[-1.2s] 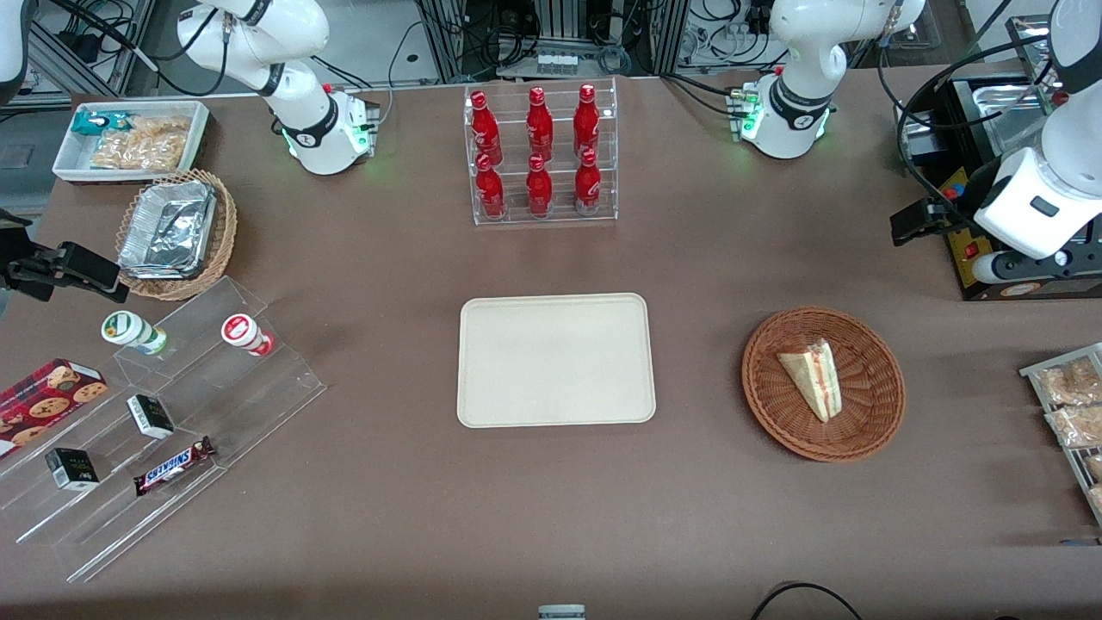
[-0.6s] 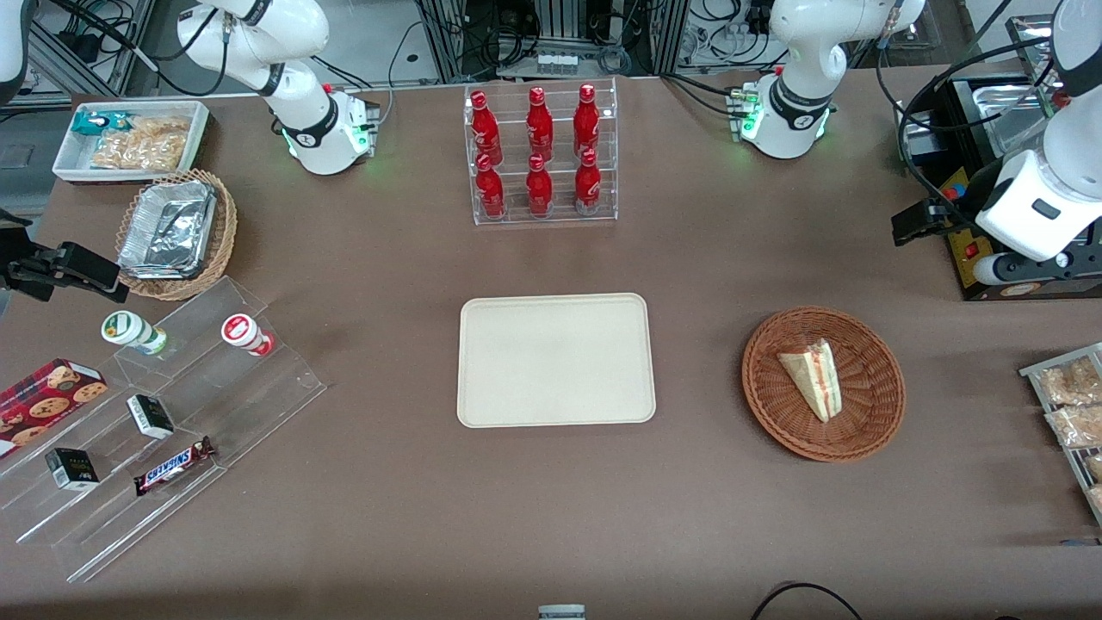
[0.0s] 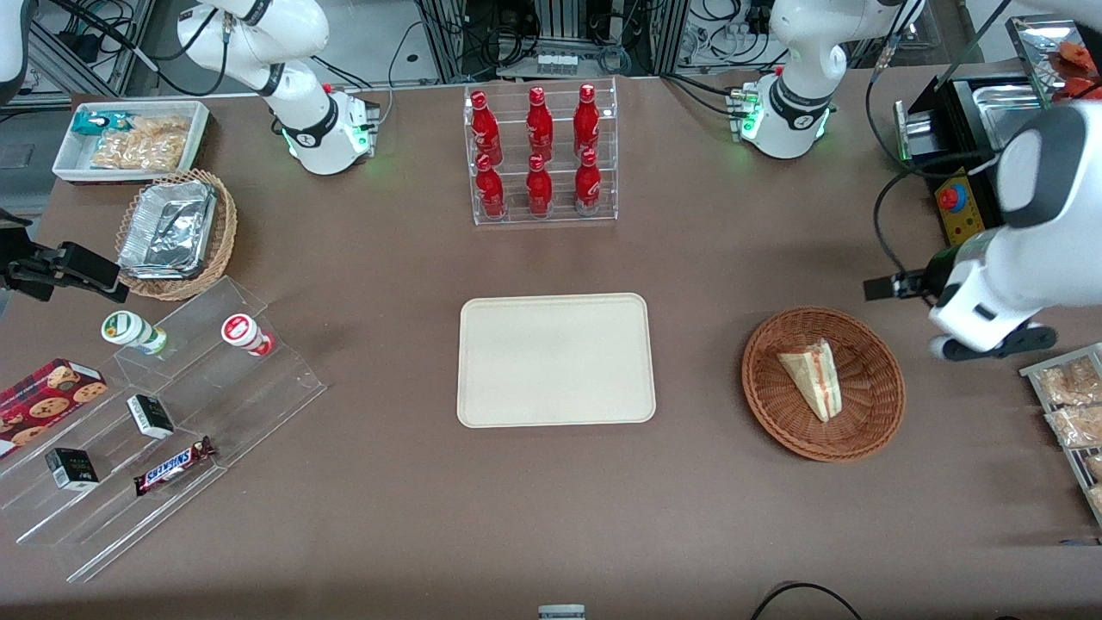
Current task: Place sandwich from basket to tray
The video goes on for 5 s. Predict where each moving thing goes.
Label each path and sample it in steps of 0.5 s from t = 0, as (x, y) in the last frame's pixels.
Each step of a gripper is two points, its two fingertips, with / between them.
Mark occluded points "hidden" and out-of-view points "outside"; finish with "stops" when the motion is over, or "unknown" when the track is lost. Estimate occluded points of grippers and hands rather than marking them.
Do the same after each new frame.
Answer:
wrapped triangular sandwich: (813, 377) (813, 377) (813, 377) (813, 377) (813, 377) (813, 377) (803, 377) (729, 372) hidden hidden (566, 365)
gripper: (870, 291)/(930, 282) (830, 345)/(877, 324) (800, 377)/(840, 352) (790, 380)/(829, 356) (803, 386)/(844, 361) (794, 383)/(829, 360) (803, 379)/(816, 371) (721, 366)/(731, 363) (628, 354)/(638, 352) (576, 350)/(585, 348) (564, 354)/(575, 351)

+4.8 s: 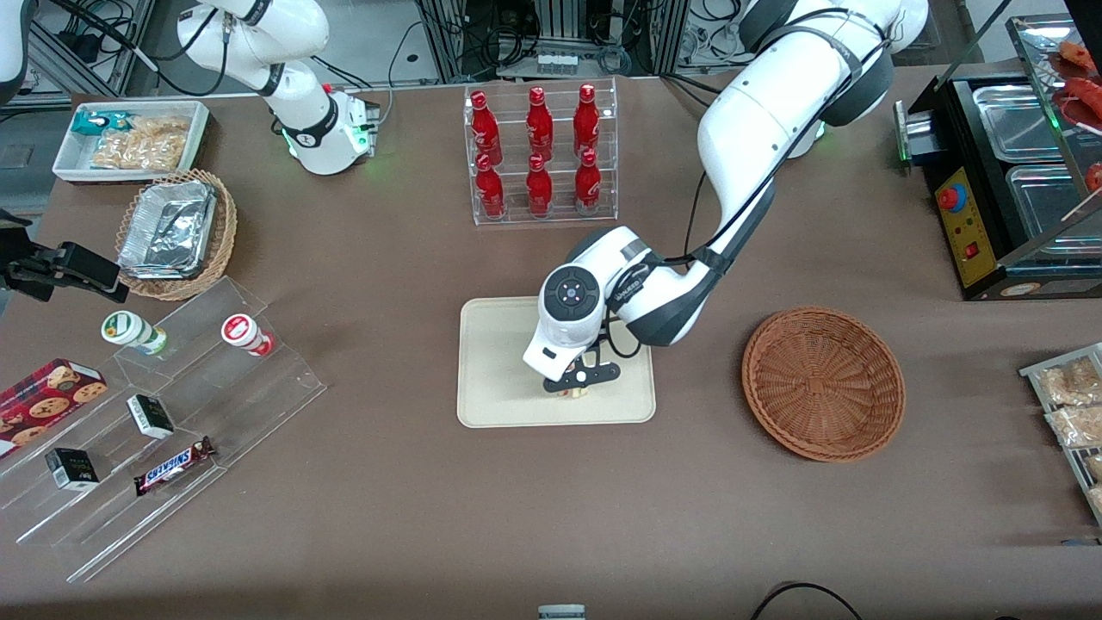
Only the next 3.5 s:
gripper: (567, 351)/(576, 349) (550, 357)/(576, 350) (555, 380)/(600, 366) (656, 377)/(706, 351) (825, 326)/(886, 308) (902, 224)/(973, 203) (909, 213)/(980, 199) (904, 224)/(975, 211)

